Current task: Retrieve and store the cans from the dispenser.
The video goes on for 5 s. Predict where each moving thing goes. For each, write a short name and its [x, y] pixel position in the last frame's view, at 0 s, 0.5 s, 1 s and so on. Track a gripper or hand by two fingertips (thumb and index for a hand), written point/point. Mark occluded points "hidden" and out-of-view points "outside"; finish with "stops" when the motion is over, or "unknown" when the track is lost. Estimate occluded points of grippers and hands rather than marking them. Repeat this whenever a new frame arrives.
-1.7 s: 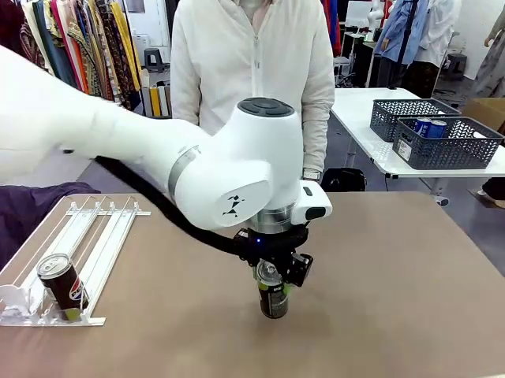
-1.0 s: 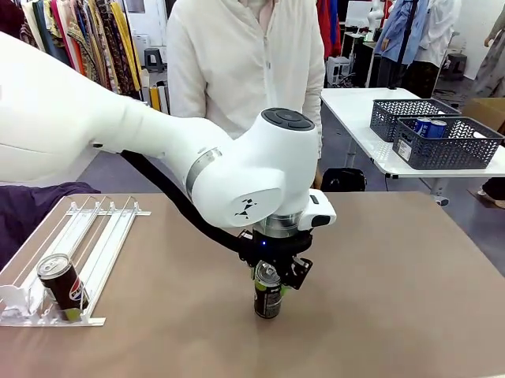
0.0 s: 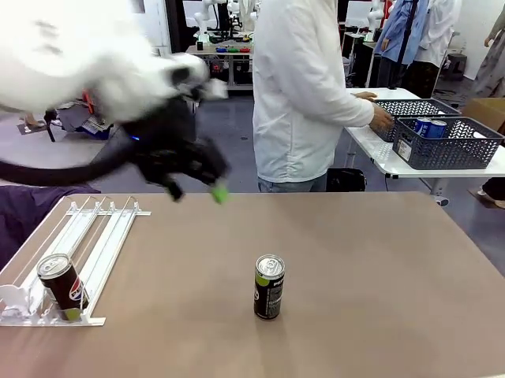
black Pepsi can: [269, 287] [269, 287] [269, 287] [269, 287] [269, 287] [269, 287] [269, 287] [269, 287] [269, 287] [276, 278] [341, 234]
dark gray plastic basket: [413, 120] [442, 73] [430, 132] [408, 221] [410, 233] stops
human hand on the left: [388, 115]/[394, 122] [405, 84]/[417, 93] [378, 117]/[386, 128] [347, 170]/[346, 182] [301, 182]/[299, 193] [235, 199]/[230, 211] [211, 208]/[205, 220] [219, 203]/[212, 216] [258, 211]/[249, 226] [284, 233]/[278, 246] [351, 207]/[352, 215]
human hand on the right: [374, 100]/[378, 96] [394, 74]/[400, 66] [402, 113]/[414, 109] [408, 174]/[423, 174] [365, 187]/[375, 188] [317, 191]/[324, 198] [304, 196]/[310, 205] [302, 198]/[307, 208] [314, 194]/[319, 203] [331, 193]/[336, 202] outside
robot's left gripper: [229, 204]/[189, 200] [66, 156]/[42, 184] [8, 166]/[2, 207] [7, 166]/outside [8, 169]/outside [28, 242]/outside [57, 246]/[19, 245] [63, 250]/[24, 247] [74, 263]/[33, 260] [77, 277]/[37, 275] [73, 284]/[43, 283]

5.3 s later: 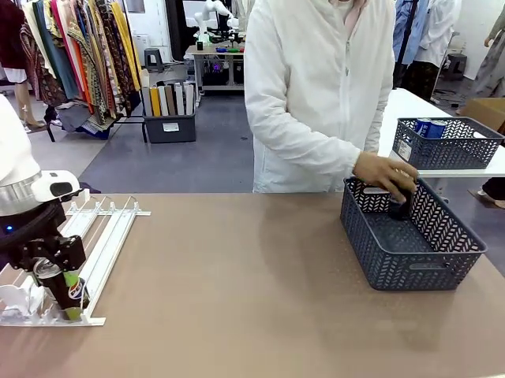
black Pepsi can: [402, 195] [400, 206] stops
black Pepsi can: [62, 288] [58, 273] [45, 230] [43, 216] [65, 217] [159, 248] [246, 276] stops
human hand on the left: [412, 172]/[417, 180] [402, 182]/[418, 187] [299, 175]/[302, 181] [226, 196]/[221, 206] [209, 206]/[204, 218] outside outside outside outside [249, 187]/[246, 197] [254, 224]/[245, 241]
human hand on the right: outside outside [311, 198]/[316, 209] [300, 197]/[306, 208] [298, 196]/[303, 207] [300, 195]/[306, 206] [302, 195]/[308, 205] [308, 197]/[313, 208] [319, 201]/[325, 211] [325, 202]/[330, 212] [328, 198]/[333, 208]
robot's left gripper: [72, 284]/[45, 283] [69, 270]/[42, 268] [45, 212]/[16, 206] [40, 213]/[12, 209] [61, 214]/[34, 210] [216, 253]/[191, 243] [258, 281]/[235, 267] [255, 274]/[230, 260] [261, 271]/[226, 251] [240, 223]/[203, 216] [95, 166]/[78, 191]

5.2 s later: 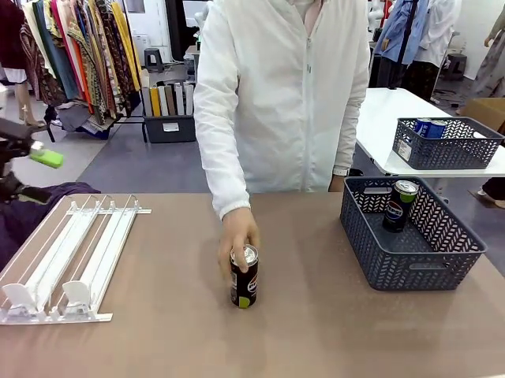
black Pepsi can: [400, 206] [400, 206] [400, 206] [400, 206] [400, 206] [400, 206] [400, 206] [400, 206] [399, 206] [402, 165] [422, 85]
black Pepsi can: [244, 276] [336, 173] [369, 206] [369, 205] [369, 205] [369, 205] [369, 205] [369, 205] [369, 205] [380, 165] [418, 89]
dark gray plastic basket: [410, 233] [410, 233] [410, 233] [410, 233] [410, 233] [410, 233] [410, 233] [410, 233] [410, 233] [420, 185] [453, 90]
human hand on the left: [257, 249]/[244, 270] [339, 148]/[341, 157] [380, 180]/[389, 191] [330, 169]/[328, 180] [229, 197]/[223, 208] [217, 204]/[211, 216] [219, 205]/[213, 217] [276, 179]/[272, 186] [342, 180]/[336, 202] [366, 152]/[366, 169] [425, 85]/[425, 97]
human hand on the right: [329, 195]/[335, 206] [335, 192]/[340, 202] [332, 193]/[338, 202] [326, 196]/[331, 206] [305, 198]/[310, 208] [301, 197]/[306, 207] [305, 194]/[311, 204] [356, 177]/[370, 180] [400, 178]/[411, 177] [398, 140]/[407, 139] [398, 75]/[409, 69]
robot's left gripper: [59, 165]/[49, 198] [42, 173]/[36, 208] stops

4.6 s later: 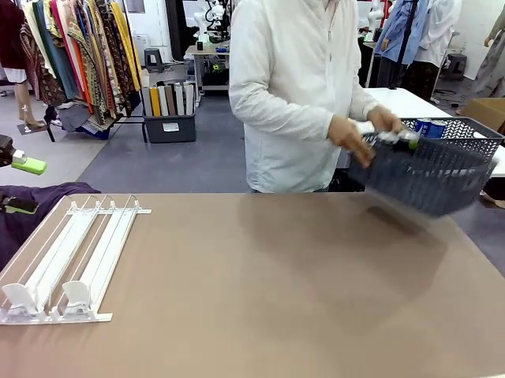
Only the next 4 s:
black Pepsi can: [403, 154] [426, 68] [384, 102] [394, 119] stops
black Pepsi can: [383, 155] [427, 72] [387, 108] [398, 124] stops
dark gray plastic basket: [422, 172] [461, 69] [409, 106] [413, 120] stops
human hand on the left: [368, 145]/[371, 160] [440, 70]/[439, 81] [397, 103]/[402, 111] [391, 117]/[395, 124] [310, 177]/[306, 187] [211, 203]/[205, 215] [210, 204]/[204, 216] stops
human hand on the right: [395, 131]/[405, 129] [398, 61]/[410, 54] [373, 89]/[380, 86] [371, 101]/[376, 98] [334, 170]/[339, 178] [308, 191]/[315, 200] [305, 191]/[312, 200] [302, 191]/[309, 201] [301, 191]/[308, 201]

